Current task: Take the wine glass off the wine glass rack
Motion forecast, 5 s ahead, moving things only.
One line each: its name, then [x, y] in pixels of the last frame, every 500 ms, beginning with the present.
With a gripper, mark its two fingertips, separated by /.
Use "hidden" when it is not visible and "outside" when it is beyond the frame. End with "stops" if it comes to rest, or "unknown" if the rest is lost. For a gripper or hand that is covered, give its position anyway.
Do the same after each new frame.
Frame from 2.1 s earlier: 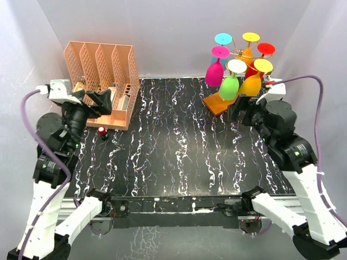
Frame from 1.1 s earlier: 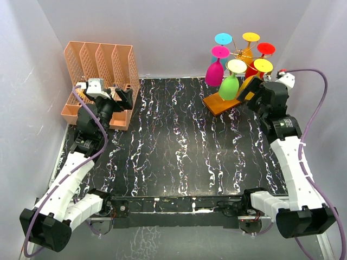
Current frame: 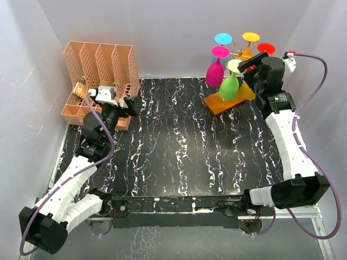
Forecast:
green wine glass: [231, 82] [231, 82] [231, 82] [235, 83] [240, 83] [241, 82] [235, 82] [232, 80] [237, 79] [241, 82] [230, 100]
robot's right gripper: [242, 63]/[250, 76] [240, 63]/[248, 75] [240, 65]/[246, 74] [240, 67]/[244, 72] [243, 66]/[244, 68] [242, 64]/[243, 65] [235, 65]/[235, 66] [233, 63]/[234, 64] [241, 60]/[242, 62] [250, 64]/[250, 65] [246, 86]/[246, 87]

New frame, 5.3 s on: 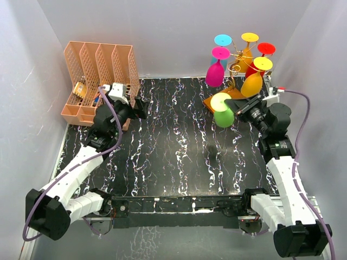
green wine glass: [223, 111] [203, 116] [187, 118] [181, 121] [180, 124] [177, 129] [167, 133] [139, 133] [127, 132] [124, 131] [124, 131]
robot's left gripper: [130, 97]/[149, 100] [158, 122]/[164, 117] [167, 132]/[165, 123] [165, 131]/[162, 121] [168, 129]/[166, 126] [165, 125]/[165, 125] [160, 128]/[161, 128] [140, 128]/[141, 128] [134, 128]/[134, 128] [126, 126]/[133, 126] [128, 96]/[146, 95]
robot's right gripper: [226, 100]/[227, 100] [214, 103]/[214, 104] [199, 106]/[199, 106] [199, 105]/[199, 105] [196, 109]/[196, 110] [201, 117]/[200, 125] [216, 117]/[225, 129] [224, 115]/[238, 127] [225, 112]/[241, 123] [221, 113]/[239, 121] [218, 112]/[237, 118]

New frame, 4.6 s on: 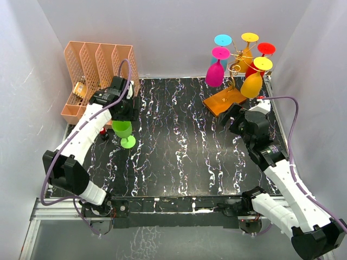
orange-yellow wine glass: [255, 79] [255, 79] [255, 79] [255, 79] [255, 79] [255, 79] [255, 79] [259, 79] [264, 79] [261, 80] [257, 83]
robot's left gripper: [123, 120]/[136, 120] [130, 86]/[149, 85] [130, 83]/[149, 91] [127, 89]/[148, 97] [133, 91]/[153, 99] [141, 94]/[159, 102] stops
robot's right gripper: [221, 114]/[239, 121] [217, 111]/[235, 116] [217, 85]/[238, 91] [262, 57]/[280, 70] [268, 55]/[280, 66] [264, 60]/[274, 68] [265, 62]/[272, 68] [268, 60]/[270, 62] [267, 59]/[268, 60] [269, 61]/[269, 62] [266, 66]/[266, 67]

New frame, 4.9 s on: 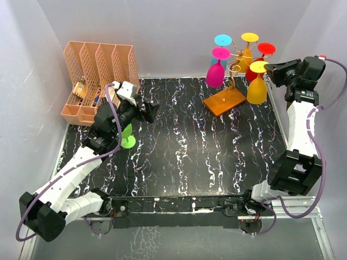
orange-yellow wine glass: [258, 84] [256, 80] [255, 76] [259, 75] [271, 82] [269, 99] [229, 103] [185, 109] [183, 107] [180, 109] [177, 113]
robot's left gripper: [142, 95]/[160, 103] [143, 96]/[161, 104] [143, 96]/[161, 104] [143, 96]/[161, 104] [143, 97]/[161, 105] [145, 98]/[162, 106] [154, 101]/[169, 102] [166, 118]/[167, 108] [166, 120]/[161, 110] [166, 116]/[162, 112] [163, 113]/[163, 113]
robot's right gripper: [267, 66]/[267, 67] [265, 62]/[265, 63] [265, 58]/[265, 59] [270, 54]/[270, 55] [286, 60]/[286, 62] [279, 85]/[279, 86] [232, 86]/[232, 87] [196, 91]/[196, 92] [200, 88]/[200, 89] [200, 90]/[200, 91] [206, 94]/[204, 103]

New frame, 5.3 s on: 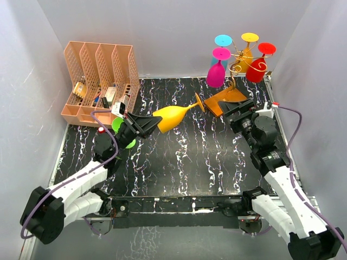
orange-yellow wine glass: [176, 115] [161, 112] [146, 110] [138, 111] [136, 112] [137, 113] stops
robot's left gripper: [162, 117]/[162, 117] [157, 107]/[158, 107] [149, 112]/[149, 112] [144, 106]/[145, 107] [141, 110]/[142, 110] [140, 111]/[143, 111] [137, 98]/[147, 99] [135, 88]/[153, 91] [138, 92]/[156, 96] stops
robot's right gripper: [220, 102]/[226, 113] [234, 114]/[247, 128] [235, 114]/[253, 124] [235, 113]/[252, 122] [234, 113]/[252, 122] [234, 113]/[252, 122] [233, 114]/[251, 122] [229, 108]/[247, 116] [227, 75]/[249, 82] [230, 66]/[253, 71] [225, 65]/[248, 67]

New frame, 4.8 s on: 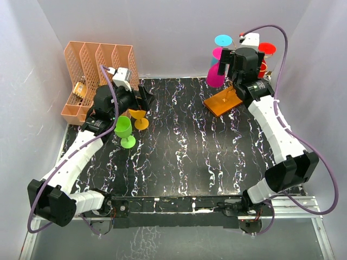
pink wine glass: [217, 69] [217, 69] [223, 74] [228, 80] [228, 80] [228, 80] [228, 80] [228, 80] [228, 80] [229, 80] [236, 80]
blue wine glass: [220, 56] [220, 56] [221, 61] [223, 65] stops
robot's right gripper: [225, 65]/[248, 67] [227, 64]/[250, 66] [237, 66]/[259, 71] [248, 69]/[270, 74] [243, 66]/[266, 71] [234, 55]/[249, 60] [237, 57]/[250, 62] [236, 60]/[246, 64] [234, 61]/[240, 65] [236, 62]/[238, 64] [239, 62]/[240, 63]

